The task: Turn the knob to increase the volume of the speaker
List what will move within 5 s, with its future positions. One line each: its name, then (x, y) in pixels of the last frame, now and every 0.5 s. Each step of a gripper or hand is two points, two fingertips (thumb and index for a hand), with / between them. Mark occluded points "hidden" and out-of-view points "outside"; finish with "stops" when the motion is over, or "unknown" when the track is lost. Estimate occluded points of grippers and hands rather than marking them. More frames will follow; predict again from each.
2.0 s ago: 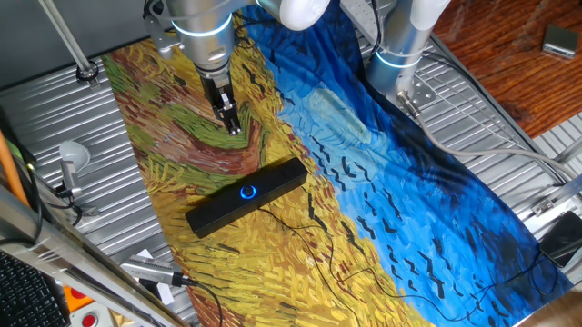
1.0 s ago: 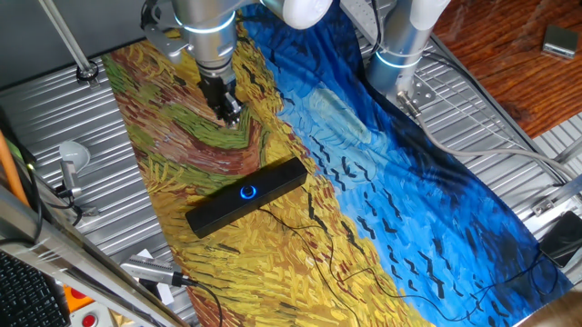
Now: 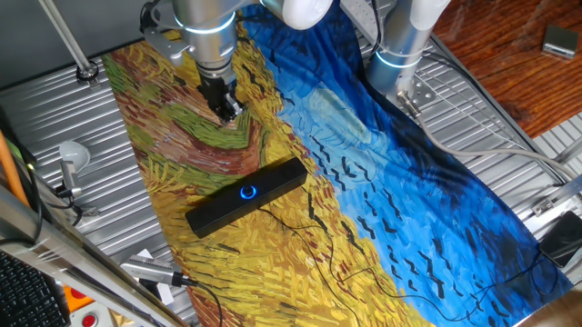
gripper: (225, 123)/(225, 123) (214, 134)/(214, 134) (210, 135)/(210, 135) (211, 139)/(211, 139) (226, 163)/(226, 163) (229, 168)/(229, 168) (232, 171)/(232, 171) (244, 186)/(241, 184) (255, 194)/(239, 180) stops

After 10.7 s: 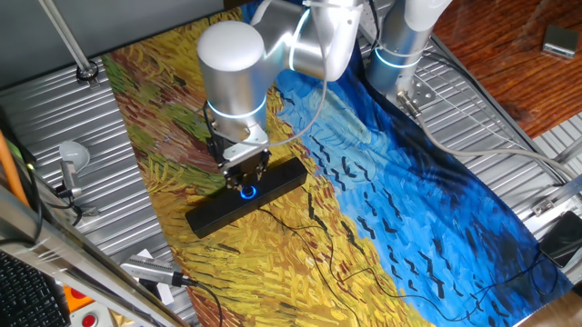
gripper: (254, 179)/(241, 187) (257, 182)/(243, 190) (257, 187)/(243, 194) (257, 186)/(244, 194) (256, 188)/(243, 195) stops

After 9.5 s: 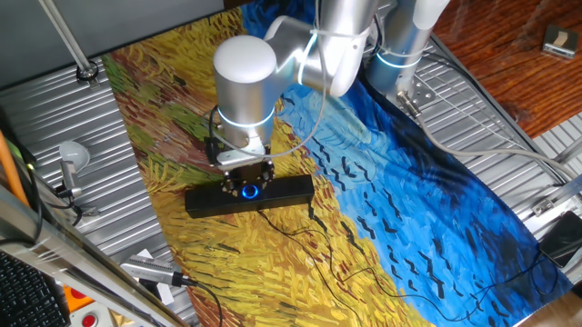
small beige block: (561, 39) (561, 39) (561, 39) (561, 39) (561, 39) (561, 39) (561, 39) (561, 39) (555, 35) (529, 28) (527, 27)
human hand: outside outside outside outside outside outside outside outside (557, 59)/(550, 45) (529, 53)/(524, 41) (527, 60)/(518, 50)
gripper: (260, 187)/(238, 193) (261, 187)/(239, 196) (257, 190)/(244, 194) (255, 191)/(246, 192) (255, 192)/(246, 191) (255, 193)/(246, 190) (254, 194)/(247, 188) (253, 195)/(247, 188) (254, 197)/(245, 186) (259, 197)/(241, 184) (261, 192)/(239, 187)

